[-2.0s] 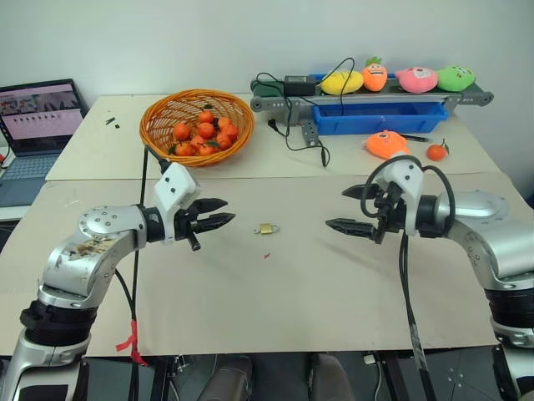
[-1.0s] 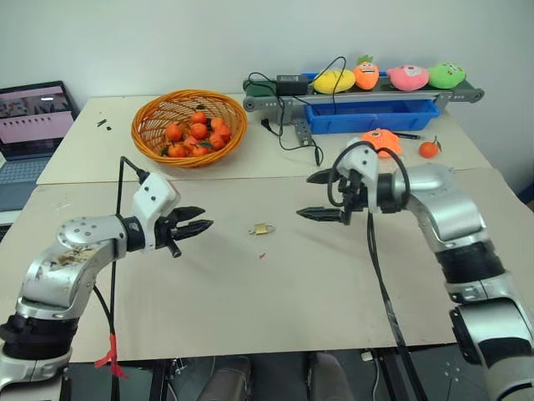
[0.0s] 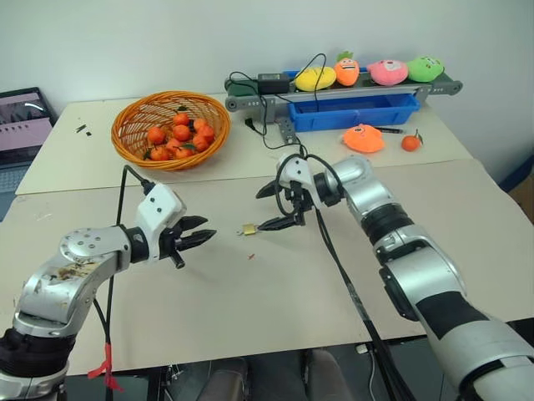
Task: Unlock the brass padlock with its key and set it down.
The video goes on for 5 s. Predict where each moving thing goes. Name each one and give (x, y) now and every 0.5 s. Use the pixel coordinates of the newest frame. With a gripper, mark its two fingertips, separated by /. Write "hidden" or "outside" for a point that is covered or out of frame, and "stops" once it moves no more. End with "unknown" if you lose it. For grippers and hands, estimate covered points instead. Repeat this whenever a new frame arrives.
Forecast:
brass padlock: (251, 229) (246, 229) (244, 230) (242, 230) (249, 230) (261, 230) (273, 231) (288, 225) (287, 216) (287, 203) (285, 195)
small silver key: (240, 233) (235, 234) (232, 234) (231, 234) (238, 234) (250, 234) (263, 235) (275, 227) (273, 217) (273, 204) (270, 195)
left gripper: (209, 220)/(217, 231) (204, 222)/(212, 234) (196, 225)/(205, 236) (189, 224)/(198, 236) (191, 221)/(202, 236) (196, 216)/(211, 237) (201, 212)/(221, 239) (237, 225)/(255, 238) (269, 212)/(280, 207) (269, 206)/(276, 200) (264, 205)/(271, 199)
right gripper: (255, 197)/(257, 228) (246, 205)/(246, 234) (238, 210)/(235, 238) (237, 214)/(232, 243) (244, 218)/(240, 243) (256, 222)/(254, 241) (269, 226)/(268, 239) (283, 218)/(281, 233) (281, 207)/(279, 223) (281, 194)/(279, 211) (279, 186)/(277, 204)

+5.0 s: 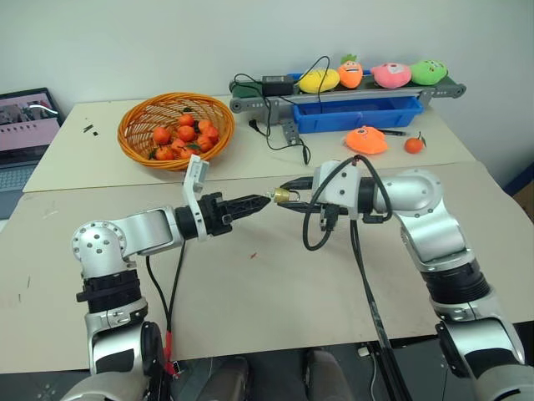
brass padlock: (285, 195) (290, 196) (289, 194) (295, 191) (288, 197) (289, 200) (287, 210) stops
small silver key: (270, 195) (275, 196) (273, 194) (278, 190) (271, 195) (272, 199) (271, 209) stops
left gripper: (264, 205)/(271, 199) (268, 199)/(275, 195) (269, 196)/(275, 192) (244, 199)/(252, 195) (250, 220)/(257, 216) (259, 217)/(265, 214) (264, 213)/(269, 210) (268, 210)/(272, 207) (271, 210)/(274, 208) (272, 210)/(276, 208) (271, 216)/(276, 216)
right gripper: (279, 186)/(277, 204) (284, 187)/(281, 205) (283, 185)/(280, 203) (289, 183)/(285, 200) (283, 189)/(279, 206) (284, 192)/(279, 209) (282, 201)/(279, 219) stops

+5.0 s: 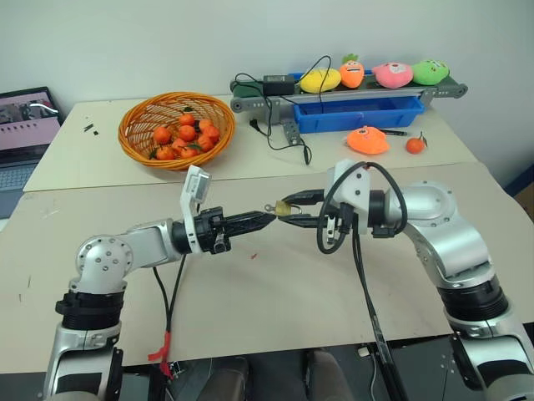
left gripper: (271, 216)/(276, 216) (242, 206)/(249, 202) (250, 206)/(257, 202) (260, 206)/(267, 202) (272, 208)/(279, 202) (272, 211)/(277, 207) (272, 214)/(275, 212) (275, 216)/(277, 216) (278, 212)/(279, 214) (280, 206)/(283, 208) (281, 207)/(284, 208)

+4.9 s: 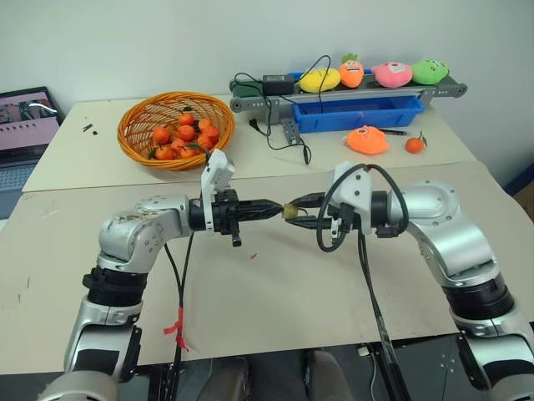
left gripper: (281, 207)/(284, 208) (282, 208)/(285, 206) (279, 199)/(284, 196) (260, 196)/(266, 193) (255, 200)/(262, 198) (264, 201)/(271, 198) (274, 202)/(280, 198) (276, 205)/(282, 203) (280, 221)/(285, 220) (277, 210)/(282, 208) (278, 208)/(283, 207)

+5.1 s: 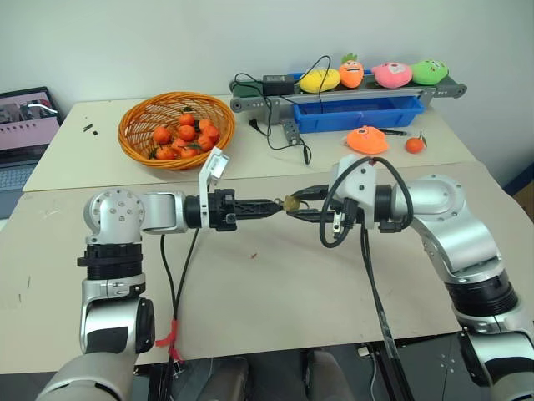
brass padlock: (295, 204) (295, 204) (295, 204) (295, 205) (296, 206) (297, 206) (297, 207) (297, 207) (296, 207) (294, 206) (284, 198)
left gripper: (279, 208)/(284, 207) (281, 206)/(288, 204) (279, 205)/(285, 203) (279, 206)/(285, 204) (282, 205)/(288, 202) (284, 203)/(292, 200) (287, 203)/(295, 198) (290, 206)/(297, 204) (293, 208)/(299, 208) (291, 206)/(297, 207) (280, 198)/(286, 198)
right gripper: (290, 195)/(286, 213) (290, 195)/(286, 213) (290, 196)/(286, 214) (289, 196)/(286, 215) (291, 197)/(287, 215) (292, 197)/(288, 215) (292, 197)/(288, 216) (291, 198)/(287, 216) (290, 198)/(286, 216) (297, 197)/(291, 224) (326, 204)/(318, 228)

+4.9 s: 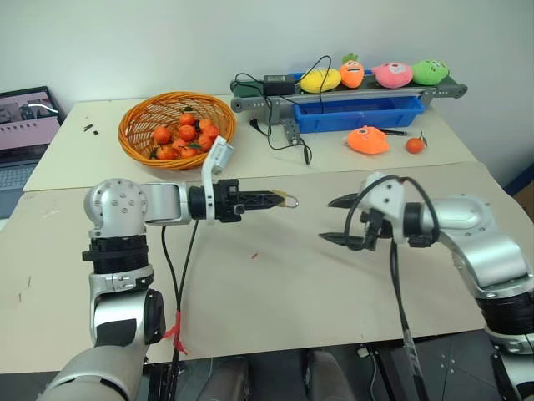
brass padlock: (283, 199) (287, 193) (293, 199) (296, 202) (297, 204) (295, 209) (291, 207) (290, 209) (285, 214) (290, 236) (293, 248)
left gripper: (279, 199)/(285, 199) (283, 194)/(288, 193) (289, 200)/(294, 199) (292, 203)/(297, 202) (292, 205)/(298, 204) (291, 208)/(297, 208) (288, 206)/(294, 206) (287, 206)/(293, 206) (283, 211)/(288, 211) (290, 234)/(293, 233) (291, 245)/(294, 245)
right gripper: (327, 206)/(318, 235) (320, 198)/(317, 202) (312, 198)/(311, 201) (310, 200)/(308, 202) (310, 204)/(307, 205) (310, 207)/(308, 208) (305, 211)/(303, 212) (301, 227)/(298, 229) (317, 225)/(314, 226) (323, 221)/(320, 222) (323, 217)/(321, 217)

